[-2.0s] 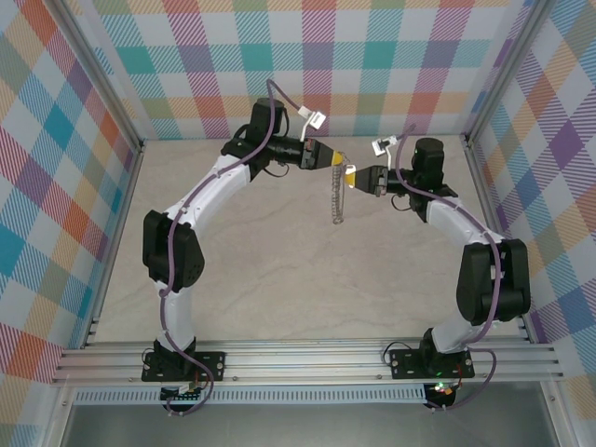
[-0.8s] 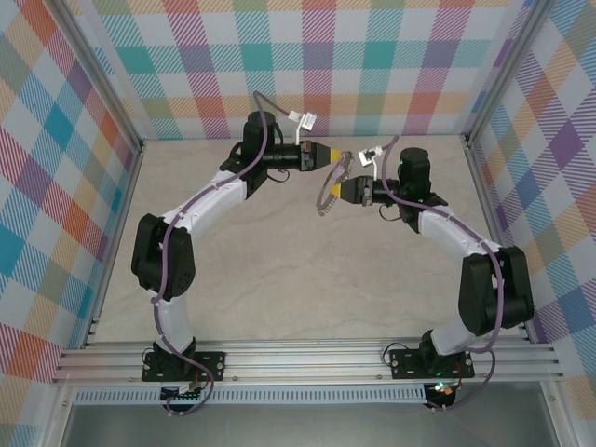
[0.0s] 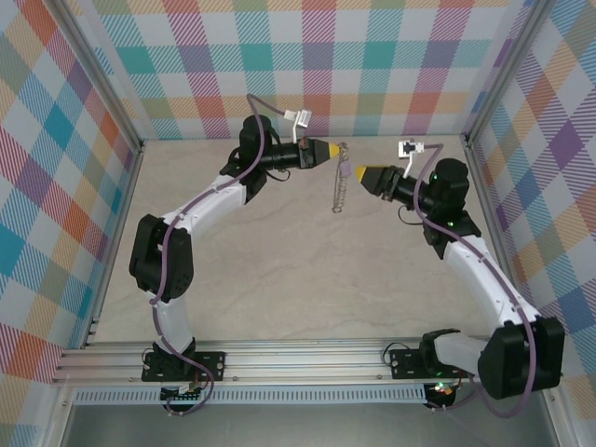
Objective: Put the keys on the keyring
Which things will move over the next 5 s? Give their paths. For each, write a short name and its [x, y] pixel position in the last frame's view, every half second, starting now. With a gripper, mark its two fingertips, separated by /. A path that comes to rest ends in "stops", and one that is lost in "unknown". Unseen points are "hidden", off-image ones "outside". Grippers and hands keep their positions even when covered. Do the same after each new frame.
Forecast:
metal keyring plate with small rings: [341, 178] [341, 177] [341, 177] [337, 176] [337, 178] [335, 179] [335, 179] [332, 184] stops
robot's left gripper: [339, 150]/[339, 150] [338, 149]/[338, 149] [338, 148]/[338, 148] [338, 148]/[338, 148] [338, 148]/[338, 148] [337, 148]/[337, 148] [315, 129]/[321, 129] [322, 141]/[324, 142] [328, 148]/[330, 148] [331, 149]/[333, 149] [331, 151]/[333, 152]
robot's right gripper: [357, 169]/[364, 168] [353, 150]/[356, 150] [345, 147]/[347, 148] [344, 148]/[345, 148] [342, 148]/[343, 149] [342, 148]/[342, 148] [346, 145]/[346, 145] [341, 153]/[341, 153] [340, 153]/[340, 153] stops

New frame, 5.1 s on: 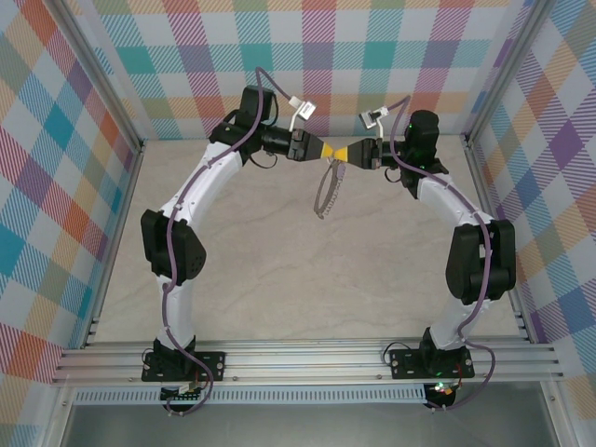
metal keyring plate with small rings: [329, 186] [330, 187] [329, 186] [328, 185] [329, 188] [330, 189] [331, 205] [327, 237] [326, 243] stops
key with purple tag: [341, 170] [341, 169] [341, 169] [342, 169] [341, 169] [341, 169] [333, 192] [308, 242] [299, 254] stops
robot's left gripper: [331, 153]/[332, 153] [330, 154]/[333, 155] [330, 155]/[333, 155] [330, 153]/[333, 154] [332, 155]/[333, 156] [332, 158]/[333, 159] [332, 163]/[332, 164] [333, 175]/[333, 175] [297, 167]/[301, 168] [272, 156]/[291, 155] [230, 160]/[255, 151]
robot's right gripper: [336, 154]/[336, 154] [336, 154]/[336, 154] [336, 154]/[336, 154] [336, 154]/[336, 154] [336, 153]/[336, 153] [335, 154]/[335, 154] [335, 154]/[335, 154] [339, 154]/[339, 154] [313, 214]/[318, 216] [300, 251]/[309, 251] [294, 245]/[306, 243]

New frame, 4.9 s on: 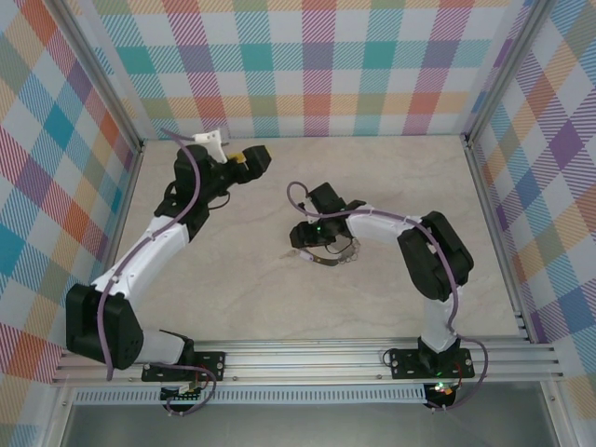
metal keyring plate with small rings: [326, 243] [326, 243] [326, 243] [323, 234] [318, 230] stops
robot's left gripper: [242, 155]/[266, 149] [218, 167]/[242, 154] [211, 168]/[234, 153] [210, 167]/[233, 152] [212, 165]/[235, 151] [216, 166]/[238, 152] [225, 171]/[246, 157] stops
robot's right gripper: [294, 243]/[305, 241] [292, 242]/[304, 240] [293, 245]/[304, 242] [296, 240]/[300, 238] [299, 238]/[299, 238] [304, 222]/[304, 222] [304, 216]/[307, 216] [290, 247]/[298, 245] [288, 241]/[297, 238] [289, 240]/[295, 237] [291, 238]/[291, 238]

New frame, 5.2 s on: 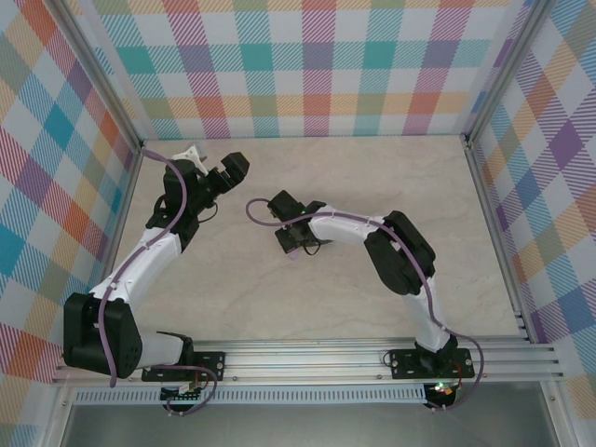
metal keyring plate with small rings: [313, 227] [314, 225] [315, 223] [317, 221] [318, 233] [319, 243] [319, 243] [318, 243] [313, 241] [317, 238] [318, 238]
key with purple tag: [293, 251] [300, 244] [306, 236] [312, 228] [319, 256] [324, 278] [324, 278] [324, 278] [324, 274] [324, 264] [327, 266]
robot's left gripper: [222, 173]/[243, 158] [223, 173]/[244, 158] [236, 181]/[256, 168] [259, 190]/[277, 179] [265, 189]/[282, 177] [262, 189]/[280, 177] [261, 188]/[279, 176] [261, 189]/[280, 176] [261, 189]/[280, 177] [261, 189]/[280, 177] [273, 200]/[291, 192]
robot's right gripper: [292, 238]/[292, 238] [298, 225]/[298, 225] [308, 220]/[308, 220] [320, 181]/[321, 182] [328, 186]/[328, 186] [320, 260]/[332, 261] [324, 269]/[333, 270] [320, 268]/[329, 269] [318, 266]/[318, 266] [325, 252]/[325, 252] [327, 248]/[327, 248]

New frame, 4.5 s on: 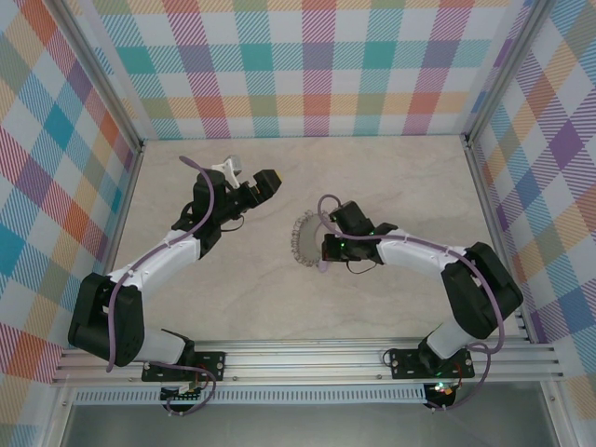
robot's left gripper: [261, 189]/[280, 177] [273, 201]/[291, 193] [295, 227]/[306, 230] [318, 237]/[326, 243] [326, 250]/[331, 256] [322, 240]/[330, 247] [308, 218]/[319, 224] [307, 217]/[319, 223] stops
robot's right gripper: [325, 252]/[325, 252] [327, 248]/[327, 248] [334, 253]/[334, 253] [339, 252]/[339, 252] [341, 251]/[341, 251] [344, 246]/[345, 246] [338, 254]/[347, 258] [334, 253]/[340, 255] [339, 255]/[339, 255] [334, 250]/[343, 252] [328, 252]/[336, 255]

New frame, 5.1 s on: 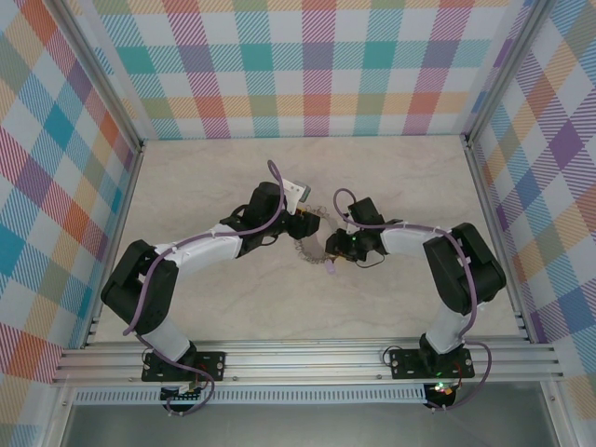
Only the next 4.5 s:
metal keyring plate with small rings: [317, 235] [312, 235] [314, 234] [315, 234] [324, 231] [335, 227] [346, 223] [344, 222] stops
robot's left gripper: [306, 213]/[318, 219] [306, 213]/[318, 218] [306, 211]/[318, 217] [306, 210]/[319, 217] [307, 210]/[321, 216] [311, 210]/[325, 216] [321, 209]/[335, 212] [327, 198]/[340, 195] [323, 202]/[334, 200] [320, 203]/[328, 207]
robot's right gripper: [327, 251]/[334, 253] [329, 252]/[329, 252] [333, 239]/[333, 239] [337, 225]/[338, 225] [346, 213]/[347, 213] [351, 201]/[351, 201] stops

